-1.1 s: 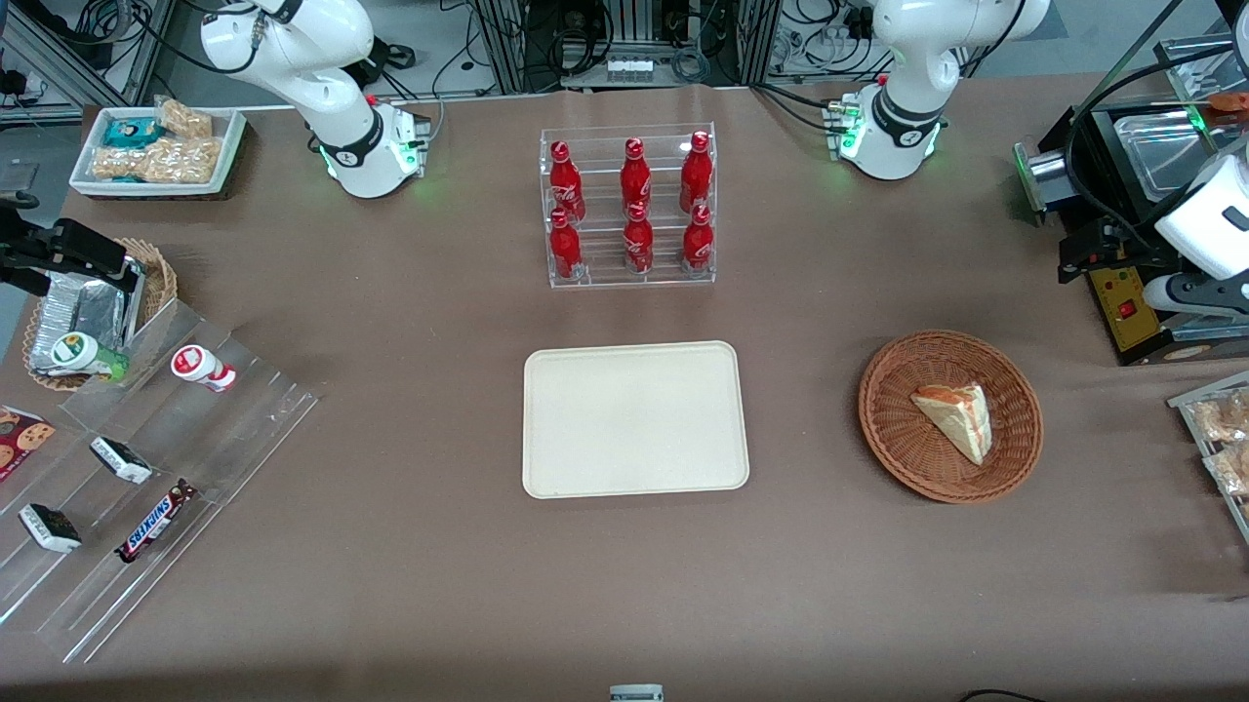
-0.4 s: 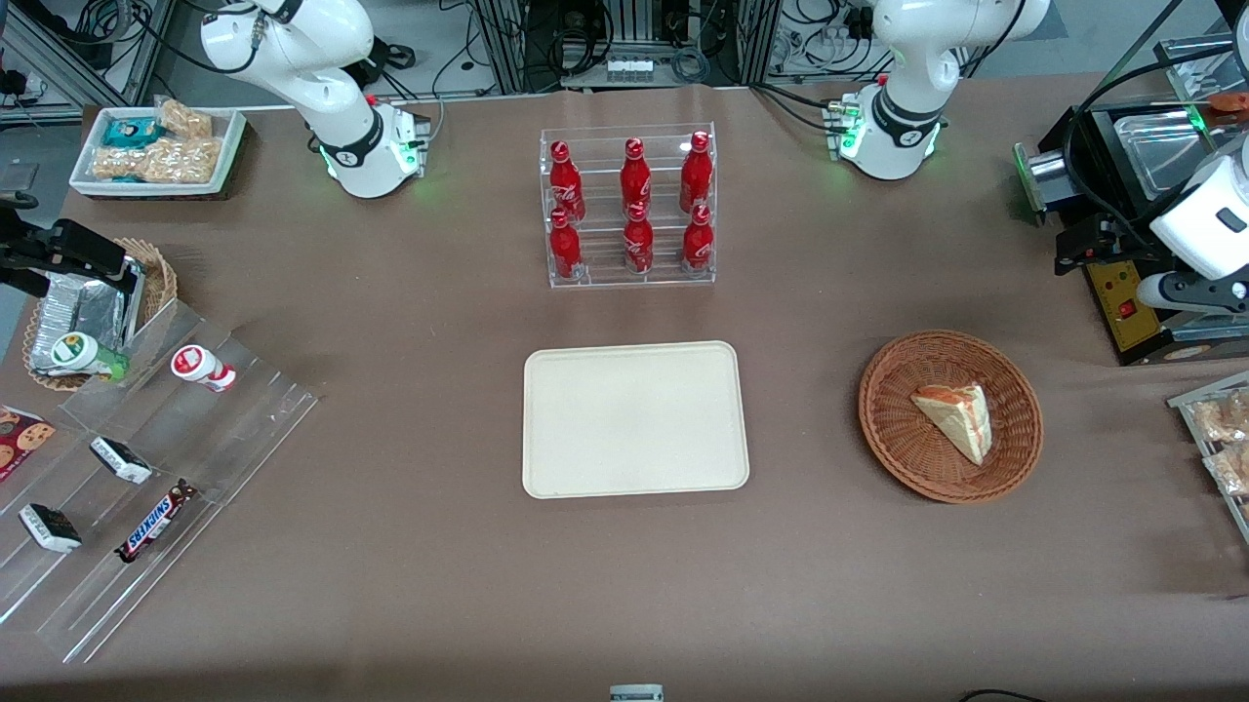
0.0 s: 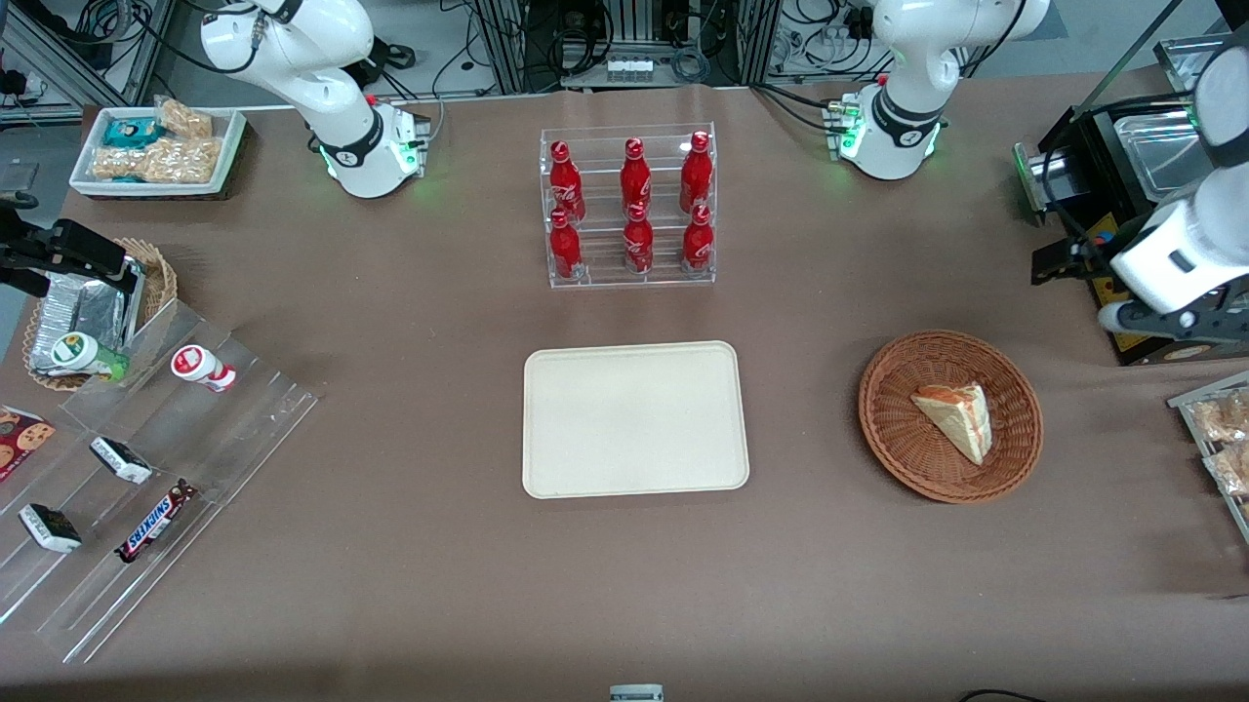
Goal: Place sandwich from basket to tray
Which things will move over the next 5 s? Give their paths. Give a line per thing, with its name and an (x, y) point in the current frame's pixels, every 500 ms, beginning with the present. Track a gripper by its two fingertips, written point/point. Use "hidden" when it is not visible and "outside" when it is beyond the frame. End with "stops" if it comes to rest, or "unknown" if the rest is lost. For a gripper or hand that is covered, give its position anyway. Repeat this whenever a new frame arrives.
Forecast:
triangular sandwich: (958, 417) (958, 417) (958, 417) (944, 425) (930, 432) (896, 437) (758, 424) (674, 418) (634, 416) stops
gripper: (1035, 279)/(1109, 286) (979, 338)/(1041, 340) (957, 391)/(1007, 370) (956, 411)/(991, 374) (961, 420)/(974, 404) (894, 426)/(906, 417) (747, 405)/(755, 403) (658, 383)/(666, 382) (632, 395)/(644, 393) (617, 407)/(666, 400) (720, 404)/(783, 390)

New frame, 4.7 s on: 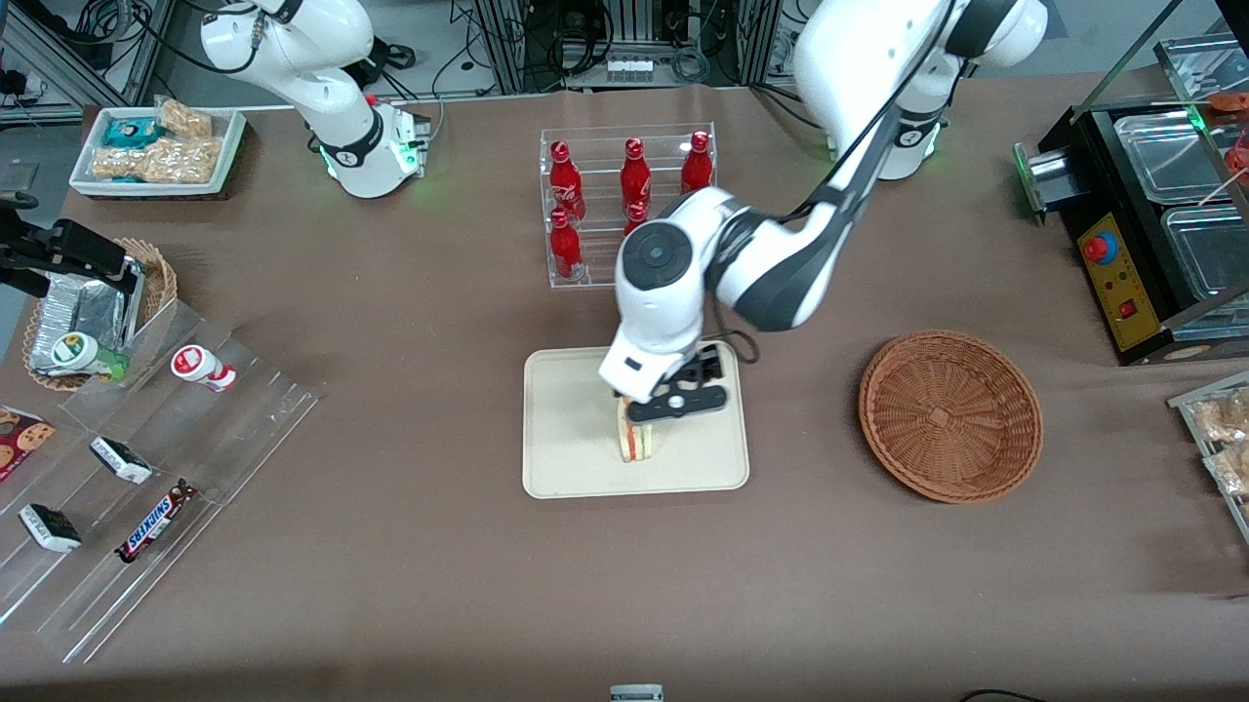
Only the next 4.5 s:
gripper: (642, 399)/(700, 387) (809, 407)/(875, 396) (926, 366)/(998, 365) (942, 319)/(1018, 322) (944, 317)/(1020, 321) (961, 321)/(1040, 323) (1051, 316)/(1129, 310) (1099, 290)/(1180, 294) (1075, 273)/(1158, 281) (1047, 268)/(1131, 278)

